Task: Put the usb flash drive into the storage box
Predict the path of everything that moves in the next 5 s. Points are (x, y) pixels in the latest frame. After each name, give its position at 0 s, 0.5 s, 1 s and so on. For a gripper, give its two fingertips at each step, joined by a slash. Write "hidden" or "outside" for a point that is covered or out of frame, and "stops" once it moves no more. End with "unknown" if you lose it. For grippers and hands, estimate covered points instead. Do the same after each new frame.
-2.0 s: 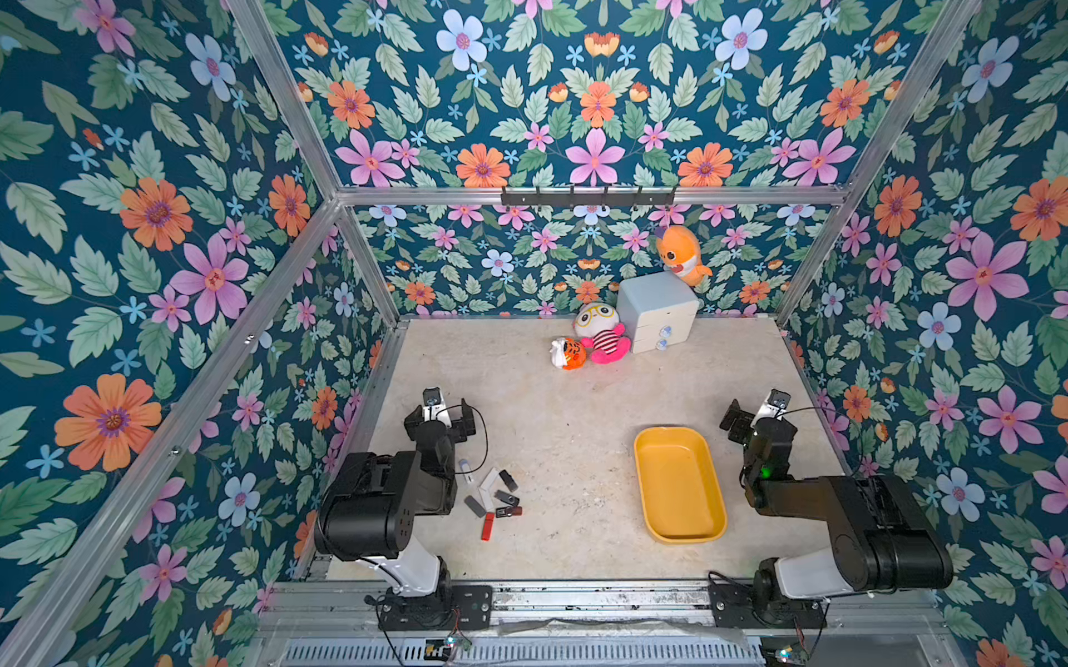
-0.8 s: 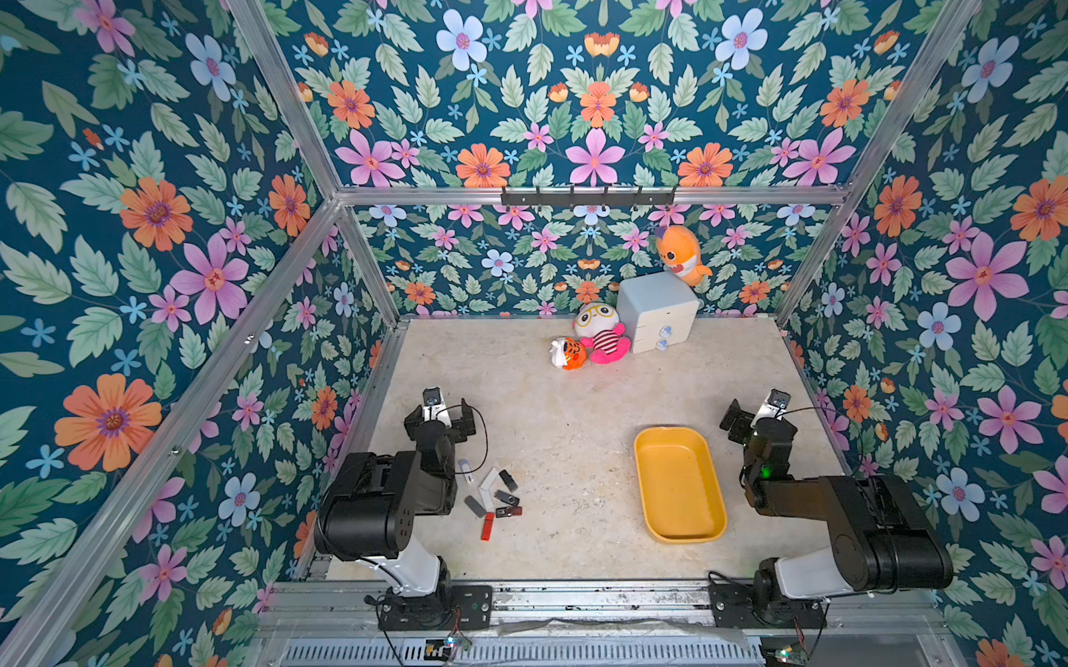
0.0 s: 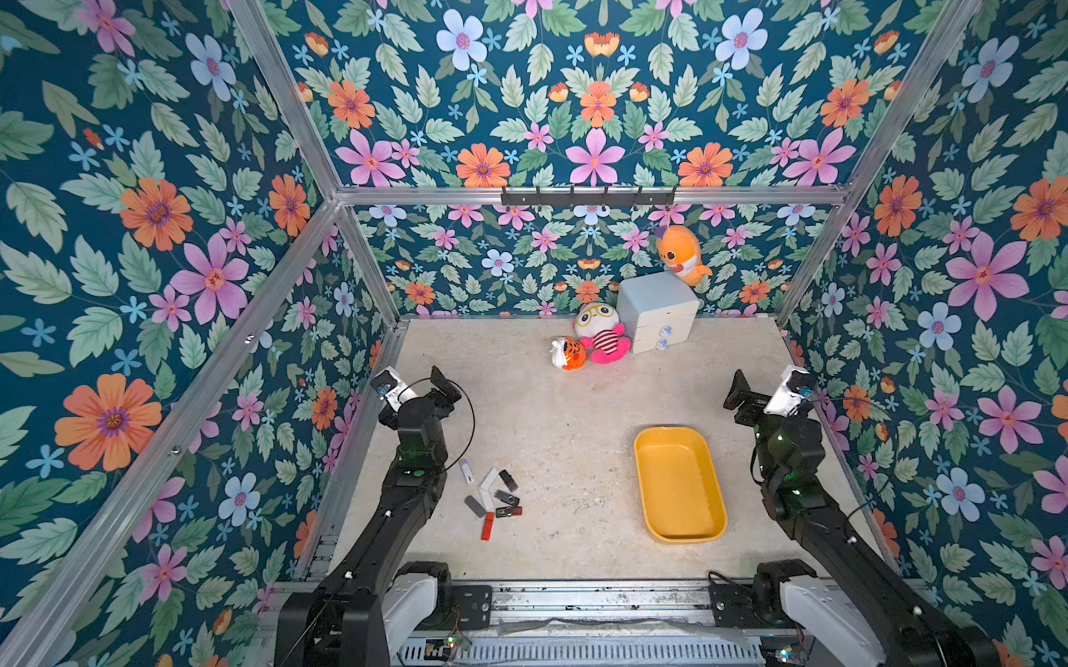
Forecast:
black usb flash drive: (507, 480) (507, 480) hidden hidden hidden hidden hidden (678, 459) (676, 459) hidden hidden
left gripper: (394, 382)/(436, 367) (467, 424)/(491, 435) (491, 469)/(513, 468) (501, 489)/(520, 482) (507, 485)/(521, 478) (540, 469)/(552, 464) (657, 456)/(670, 451) (677, 460)/(686, 452) (624, 424)/(644, 419) (495, 427)/(513, 433) (446, 439)/(462, 449)
right gripper: (738, 370)/(788, 382) (688, 395)/(703, 427) (660, 425)/(675, 450) (650, 441)/(665, 462) (652, 443)/(667, 466) (678, 426)/(690, 450) (719, 411)/(732, 432) (726, 411)/(740, 431) (694, 404)/(708, 425) (568, 457)/(581, 480) (497, 492)/(508, 512)

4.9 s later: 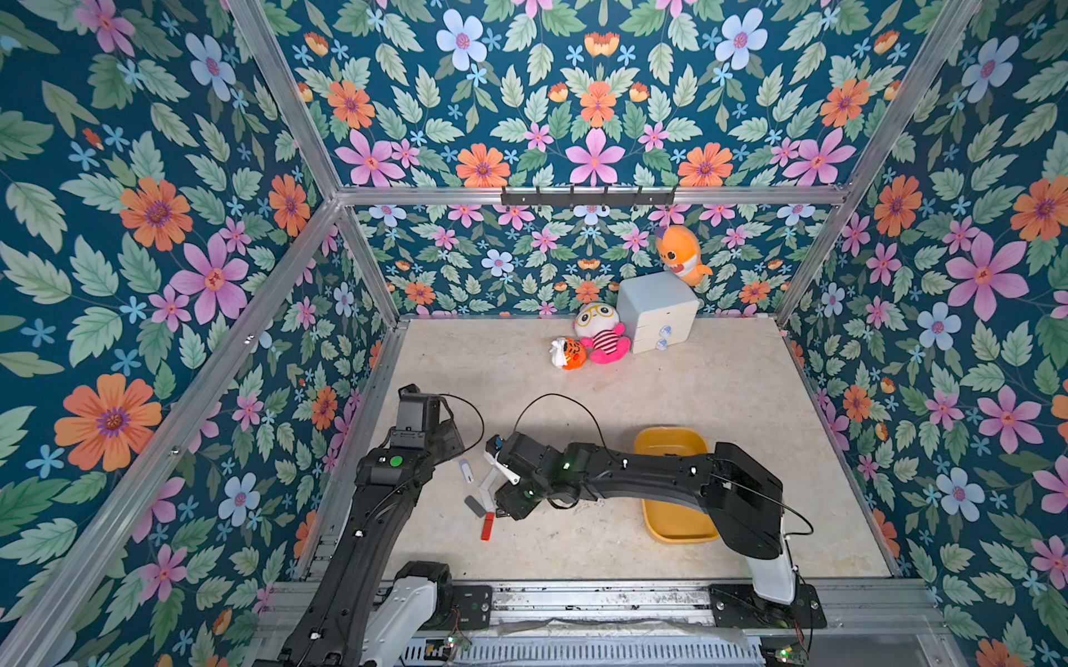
left gripper: (446, 439)/(462, 449) (447, 439)/(464, 449) (447, 439)/(464, 449) (449, 439)/(465, 449) (450, 437)/(467, 447) (454, 437)/(470, 447) (458, 438)/(474, 448) (460, 439)/(477, 450) (463, 441)/(481, 452) (476, 469)/(500, 467) (482, 478)/(505, 476)
right gripper: (497, 492)/(509, 512) (497, 492)/(505, 511) (501, 493)/(505, 506) (502, 494)/(506, 505) (509, 488)/(514, 500) (628, 464)/(634, 476) (654, 467)/(664, 475) (665, 470)/(678, 471) (664, 469)/(683, 474) (654, 469)/(664, 489) (652, 469)/(659, 492)

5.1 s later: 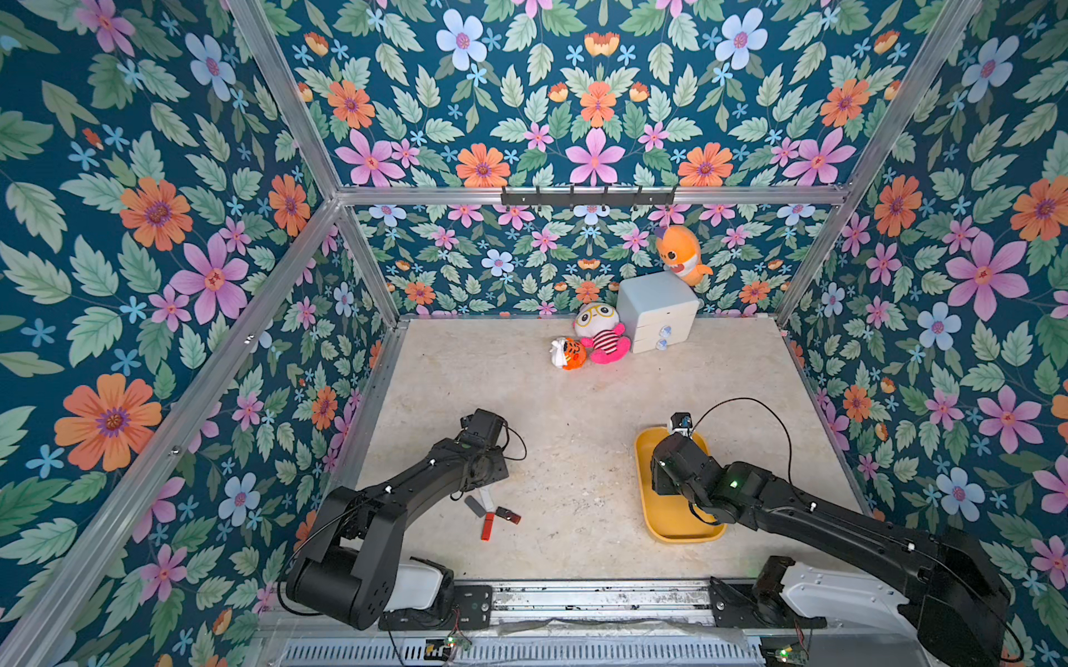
left gripper: (482, 479)/(506, 477) (484, 477)/(501, 485) (484, 477)/(496, 484) (506, 474)/(518, 480) (621, 455)/(632, 455) (662, 465)/(674, 465) (657, 469)/(674, 470) (566, 455)/(584, 460) (468, 441)/(487, 449) (451, 447)/(469, 455) (451, 447)/(469, 455)
right gripper: (652, 469)/(659, 492) (651, 467)/(657, 490) (651, 467)/(657, 490) (656, 466)/(662, 490) (694, 459)/(699, 490) (731, 460)/(729, 492) (729, 460)/(728, 492) (625, 481)/(631, 509) (513, 504)/(528, 528) (495, 507)/(506, 529) (501, 509)/(506, 523)

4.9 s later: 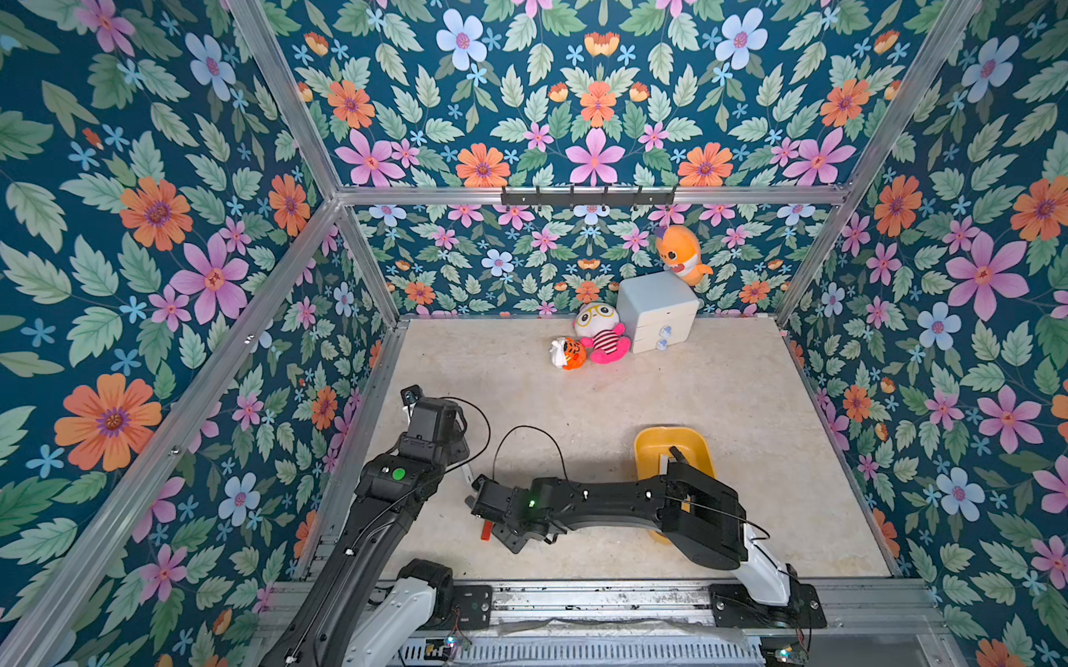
dark red and black usb flash drive: hidden hidden hidden (656, 454) hidden hidden (644, 474) (644, 474) (644, 474) (644, 474) hidden
left gripper: (451, 447)/(469, 455) (451, 447)/(469, 455) (453, 446)/(472, 455) (456, 445)/(475, 454) (461, 447)/(479, 454) (470, 456)/(491, 461) (483, 482)/(507, 484) (485, 521)/(511, 522) (481, 531)/(498, 532) (489, 528)/(503, 530) (573, 499)/(586, 500)
right gripper: (501, 509)/(506, 524) (501, 508)/(506, 521) (537, 495)/(543, 506) (628, 465)/(637, 471) (650, 467)/(660, 473) (647, 467)/(658, 478) (662, 460)/(672, 484) (674, 464)/(682, 490) (678, 465)/(686, 492) (678, 465)/(686, 492) (701, 456)/(704, 488)

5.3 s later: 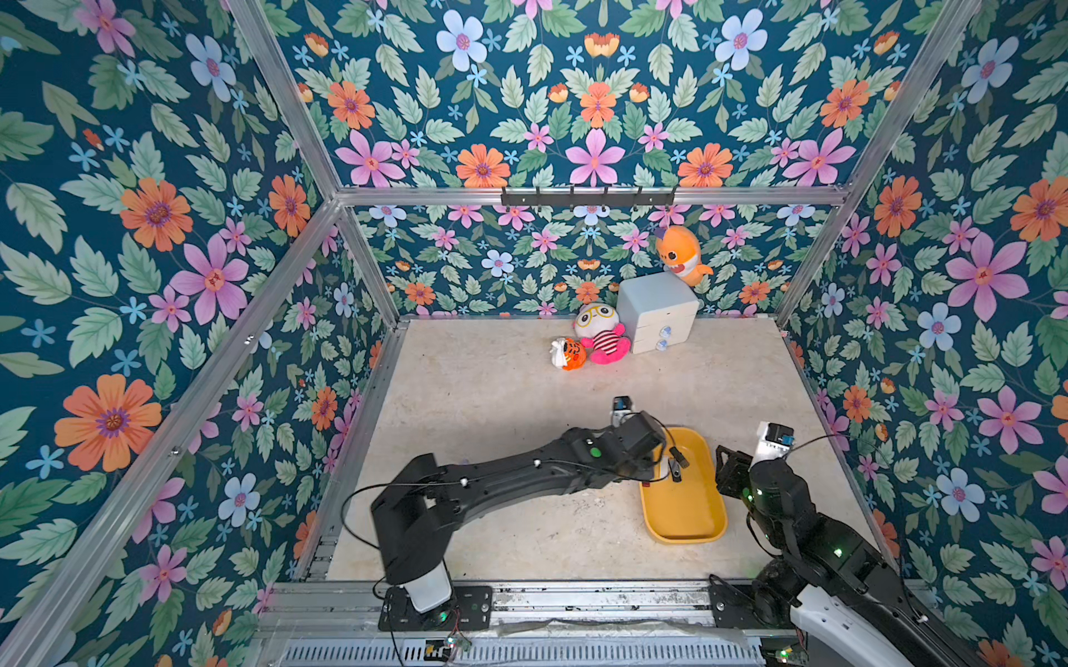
left gripper: (637, 477)/(651, 477) (692, 499)/(706, 500) (604, 467)/(623, 466) (522, 441)/(545, 439) (464, 437)/(484, 444) (441, 435)/(459, 445) (441, 435)/(459, 445) (442, 435)/(460, 445) stops
right gripper: (719, 449)/(719, 485) (756, 457)/(746, 480) (703, 434)/(704, 459) (641, 424)/(652, 450) (543, 466)/(557, 492) (488, 491)/(505, 511) (477, 497)/(493, 507) (478, 500)/(492, 505) (522, 494)/(534, 499) (593, 485)/(605, 490) (641, 478)/(652, 486)

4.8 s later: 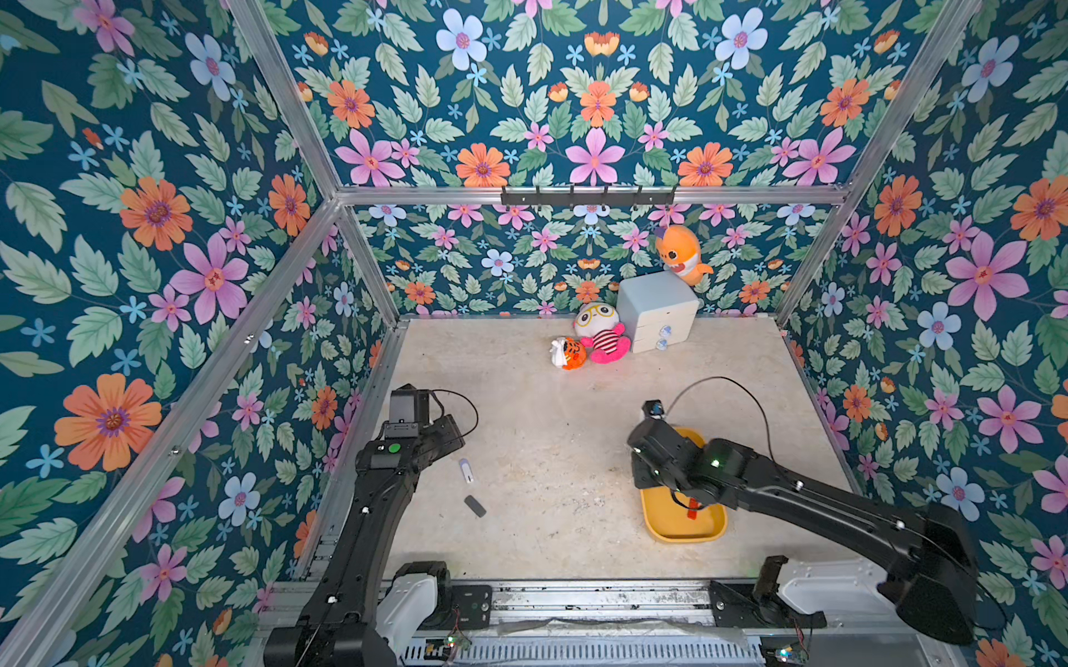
white and lilac usb flash drive: (467, 474) (467, 474) (467, 474) (467, 474) hidden hidden hidden hidden hidden (666, 494) (666, 494)
left gripper: (446, 435)/(464, 445) (452, 448)/(472, 451) (457, 460)/(479, 457) (462, 472)/(484, 464) (461, 478)/(478, 474) (467, 474)/(479, 470) (510, 463)/(524, 460) (659, 482)/(673, 481) (661, 496)/(674, 496) (643, 479)/(665, 477) (472, 429)/(492, 434)
right gripper: (636, 479)/(647, 484) (649, 477)/(659, 490) (662, 475)/(671, 495) (673, 474)/(682, 501) (676, 477)/(684, 505) (676, 477)/(685, 505) (686, 474)/(693, 502) (732, 456)/(728, 479) (725, 460)/(723, 482) (702, 458)/(702, 481) (585, 461)/(596, 485)

